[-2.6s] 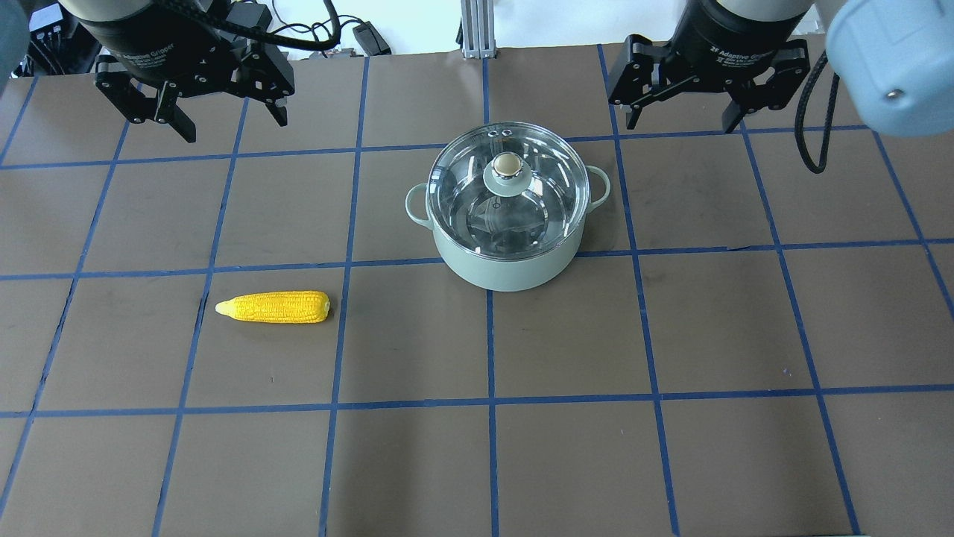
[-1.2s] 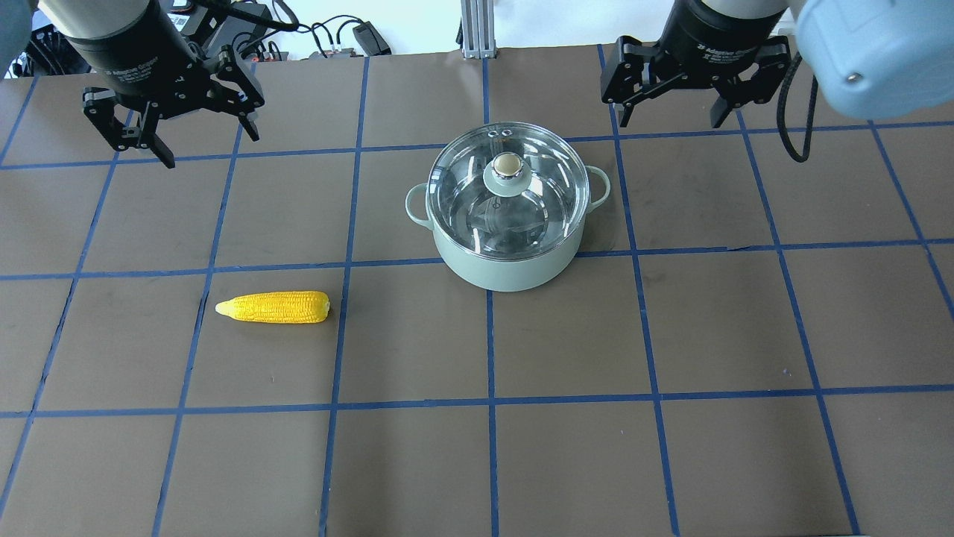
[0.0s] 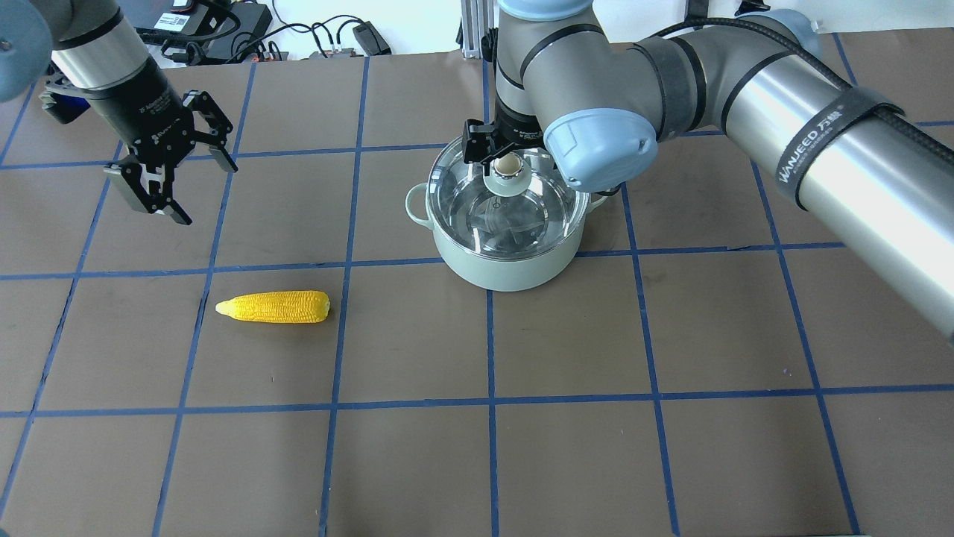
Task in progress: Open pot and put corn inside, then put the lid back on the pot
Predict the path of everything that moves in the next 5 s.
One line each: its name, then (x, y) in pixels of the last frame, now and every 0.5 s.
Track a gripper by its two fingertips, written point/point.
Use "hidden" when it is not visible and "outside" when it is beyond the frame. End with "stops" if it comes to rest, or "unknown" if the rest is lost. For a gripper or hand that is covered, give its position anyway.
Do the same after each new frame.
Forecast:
yellow corn cob: (276, 307) (276, 307) (276, 307) (276, 307) (276, 307) (276, 307) (277, 305) (274, 300) (249, 252) (283, 193) (354, 140)
glass pot lid with knob: (507, 191) (507, 191) (507, 191) (507, 191) (507, 191) (507, 186) (538, 165) (625, 157) (674, 180) (682, 192) (685, 192)
robot's left gripper: (192, 223)/(233, 175) (251, 255)/(271, 207) (269, 276)/(281, 231) (278, 302)/(290, 258) (285, 317)/(297, 275) (267, 326)/(281, 285) (266, 330)/(278, 295) (273, 322)/(277, 304) (246, 277)/(251, 259) (251, 193)/(255, 179) (346, 158)/(348, 142)
robot's right gripper: (489, 174)/(552, 169) (494, 164)/(555, 164) (477, 161)/(537, 162) (477, 167)/(535, 167) (487, 171)/(527, 171) (491, 169)/(523, 169) (504, 140)/(539, 140) (616, 124)/(659, 124) (658, 148)/(702, 148) (664, 161)/(709, 160) (666, 159)/(711, 159)

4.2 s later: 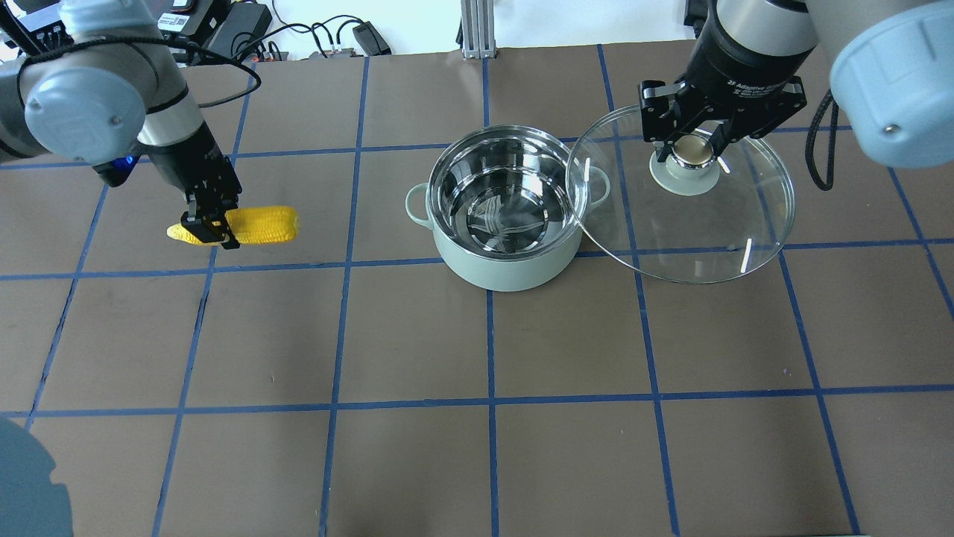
yellow corn cob: (237, 227) (308, 174) (384, 142) (458, 158) (485, 160) (493, 164) (500, 169) (501, 169) (504, 181) (509, 201) (511, 203)
glass pot lid with knob: (680, 192) (683, 192) (687, 192) (690, 191) (690, 191) (689, 191) (689, 191) (689, 191) (689, 191) (691, 181) (692, 154)
robot's left gripper: (234, 249)/(239, 233) (277, 175)/(280, 159) (383, 165)/(385, 149) (452, 176)/(452, 160) (483, 181)/(482, 165) (489, 185)/(488, 169) (494, 187)/(492, 172) (497, 189)/(495, 175) (496, 194)/(492, 164) (494, 193)/(488, 146) (479, 178)/(486, 128)
robot's right gripper: (661, 158)/(705, 158) (665, 161)/(709, 160) (668, 159)/(712, 158) (670, 158)/(715, 157) (670, 158)/(715, 157) (668, 159)/(713, 157) (668, 158)/(713, 157) (668, 159)/(712, 158) (669, 159)/(714, 158) (669, 154)/(714, 153) (673, 121)/(718, 121)

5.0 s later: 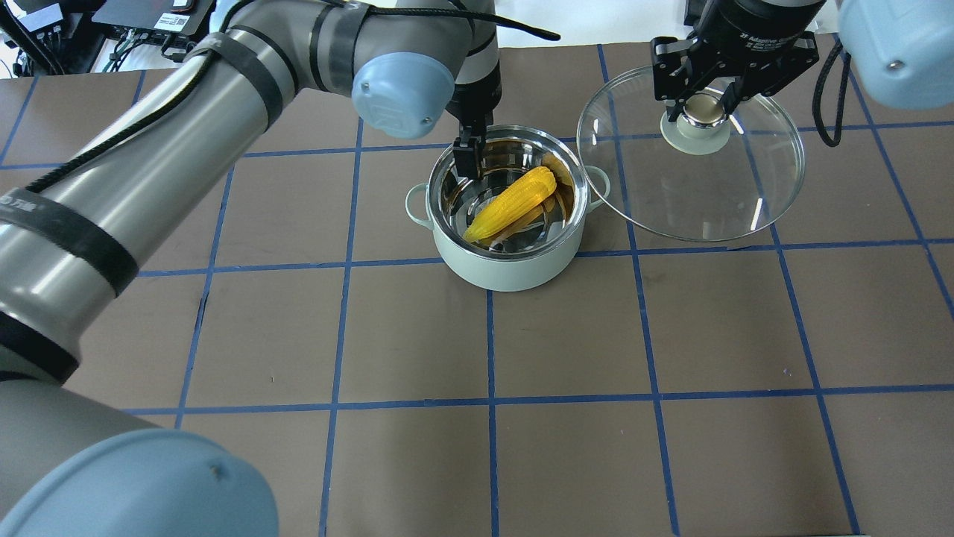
glass pot lid with knob: (692, 152) (687, 137) (611, 122) (549, 125) (536, 135) (525, 155) (512, 175) (506, 187) stops
robot's left gripper: (476, 175)/(484, 125) (359, 154)/(379, 102) (270, 152)/(323, 106) (239, 155)/(309, 121) (201, 149)/(277, 120) (195, 146)/(273, 126) (196, 147)/(274, 135) (200, 147)/(277, 136) stops
robot's right gripper: (673, 120)/(718, 119) (669, 104)/(713, 103) (596, 88)/(635, 86) (528, 102)/(563, 102) (520, 113)/(554, 113) (516, 127)/(550, 128) (500, 149)/(532, 151) (493, 165)/(525, 168) (491, 168)/(523, 171) stops

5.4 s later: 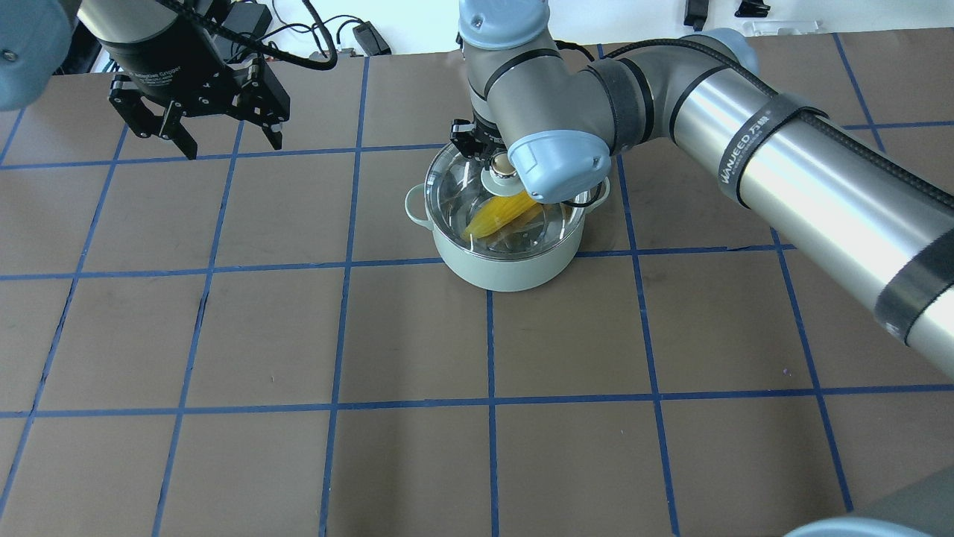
robot's right gripper: (491, 170)/(523, 172) (491, 165)/(523, 168) (491, 166)/(523, 168) (492, 169)/(524, 171) (492, 171)/(523, 174) (491, 174)/(522, 176) (482, 162)/(537, 163) (520, 130)/(588, 133) (614, 123)/(699, 128) (628, 136)/(715, 137) (626, 139)/(713, 138)

